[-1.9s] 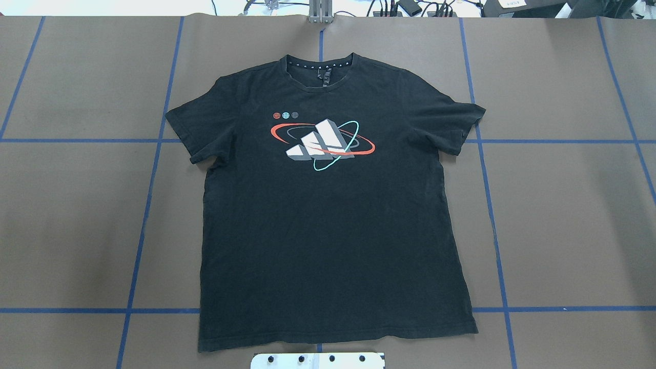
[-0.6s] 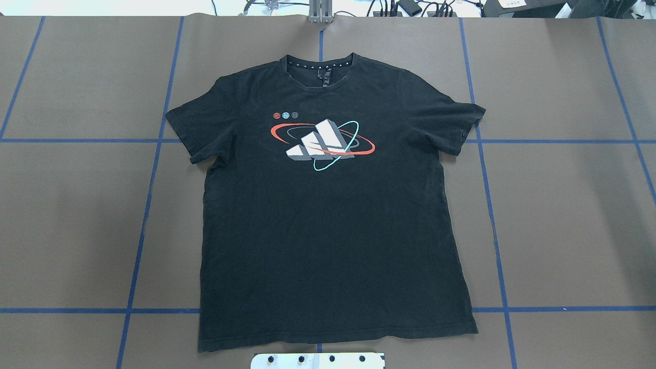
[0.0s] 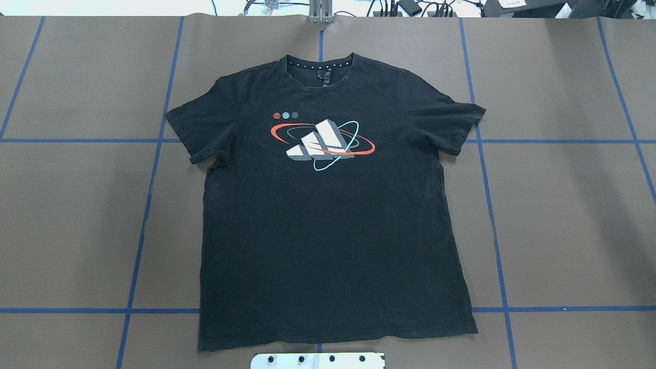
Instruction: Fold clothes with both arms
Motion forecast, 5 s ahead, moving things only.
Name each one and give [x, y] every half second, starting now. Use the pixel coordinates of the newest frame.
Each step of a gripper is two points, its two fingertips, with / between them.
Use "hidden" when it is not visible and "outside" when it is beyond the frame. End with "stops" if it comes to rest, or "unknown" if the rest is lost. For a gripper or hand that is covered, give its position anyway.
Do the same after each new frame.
robot's left gripper: outside outside/[18, 67] [39, 75]/[69, 77] [74, 77]/[104, 76] [85, 74]/[115, 73] stops
robot's right gripper: outside [626, 105]/outside [566, 79]/[599, 74] [503, 78]/[534, 75] [472, 100]/[501, 95] [472, 110]/[496, 105] [472, 112]/[487, 109] [473, 113]/[481, 111] [470, 105]/[470, 105] [444, 88]/[444, 88] [373, 96]/[373, 96]

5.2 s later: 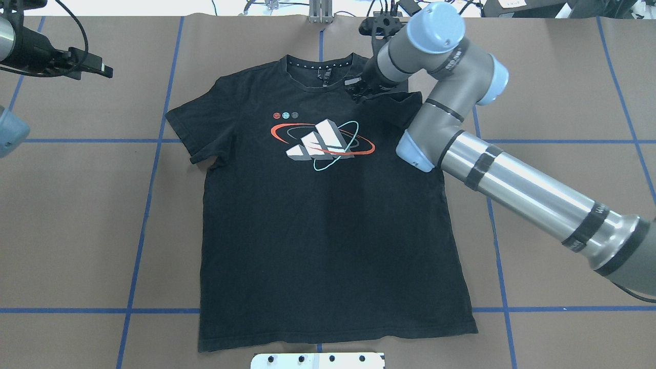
robot's right gripper: [354, 97]/[354, 97] [347, 98]/[348, 98] [334, 81]/[360, 81] [367, 55]/[400, 57] [392, 77]/[422, 77] [393, 95]/[422, 94] [395, 103]/[420, 102] [396, 109]/[413, 108] [397, 110]/[414, 110] [401, 111]/[410, 110] [404, 107]/[405, 107]

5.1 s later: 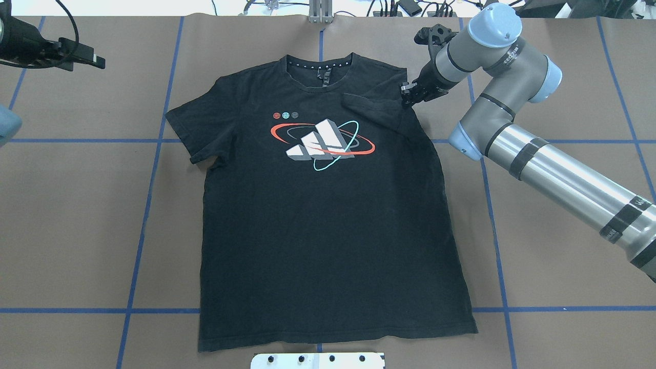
robot's left gripper: [74, 67]/[104, 66] [72, 66]/[102, 65] [72, 67]/[102, 65] [72, 67]/[102, 65] [72, 67]/[102, 65] [72, 67]/[102, 65] [72, 67]/[102, 65] [71, 67]/[101, 66] [71, 68]/[101, 66] [74, 68]/[104, 66] [104, 78]/[133, 73]
robot's right gripper: [404, 106]/[405, 106] [399, 97]/[400, 97] [394, 102]/[396, 102] [393, 102]/[395, 102] [390, 102]/[396, 101] [392, 102]/[394, 102] [377, 116]/[378, 116] [366, 135]/[367, 135] [355, 145]/[372, 142] [348, 133]/[378, 132] [354, 110]/[385, 113]

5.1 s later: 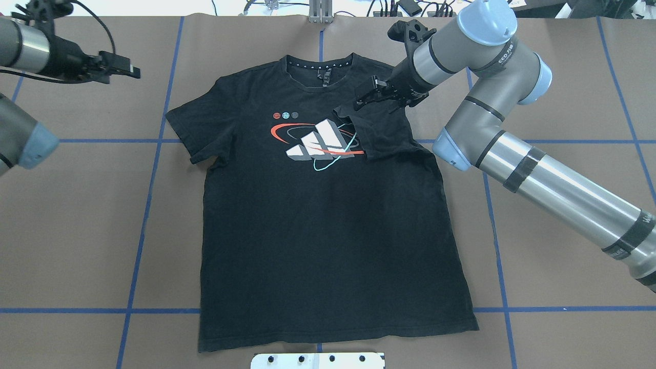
robot's left gripper: [112, 81]/[140, 76] [151, 95]/[179, 91] [160, 99]/[186, 96] [161, 100]/[186, 98] [163, 109]/[188, 107] [167, 112]/[188, 110] [165, 114]/[185, 112] [164, 115]/[184, 113] [171, 114]/[180, 114] [176, 114]/[177, 113] [183, 110]/[183, 110]
robot's right gripper: [355, 108]/[386, 111] [360, 97]/[391, 100] [360, 95]/[392, 99] stops

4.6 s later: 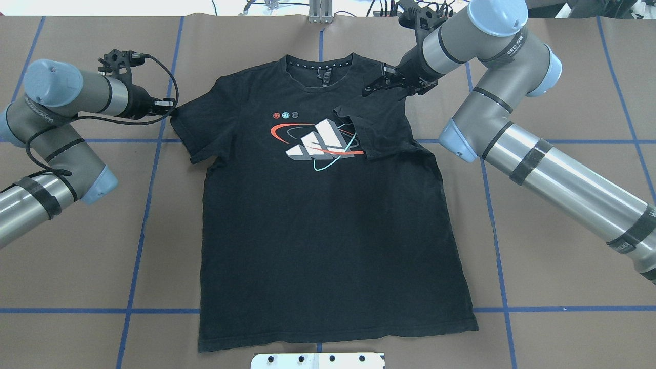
robot's left gripper: [177, 113]/[178, 113] [186, 108]/[186, 108] [210, 94]/[210, 94] [256, 99]/[257, 99] [288, 112]/[288, 112] [288, 110]/[289, 110] [287, 102]/[288, 102] [290, 97]/[291, 97] [282, 98]/[302, 91] [273, 96]/[303, 83] [221, 112]/[251, 98]
robot's right gripper: [364, 94]/[395, 98] [365, 92]/[396, 96] [367, 92]/[398, 96] [369, 92]/[399, 96] [373, 89]/[404, 93] [375, 88]/[406, 92] [375, 87]/[406, 91] [376, 87]/[406, 91] [377, 86]/[407, 91] [385, 86]/[417, 93] [414, 106]/[447, 116]

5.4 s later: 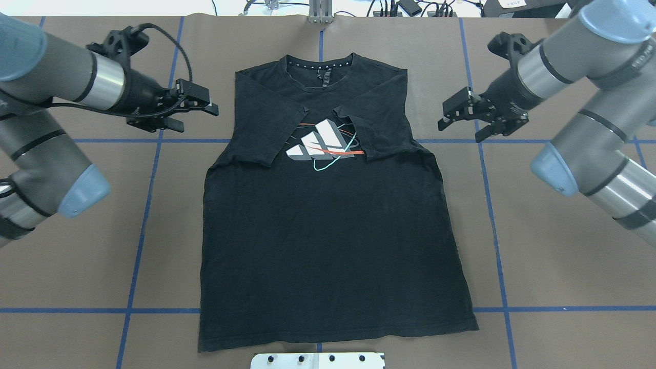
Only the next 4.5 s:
robot's left gripper: [180, 130]/[212, 115] [138, 161]/[171, 146] [137, 168]/[170, 154] stops
robot's right gripper: [442, 131]/[476, 141] [469, 178]/[504, 187] [467, 247]/[501, 251] [463, 308]/[498, 307] [456, 327]/[492, 327] [456, 326]/[490, 326] [461, 329]/[484, 329] [462, 331]/[484, 331] [469, 331]/[478, 331] [475, 331]/[475, 331]

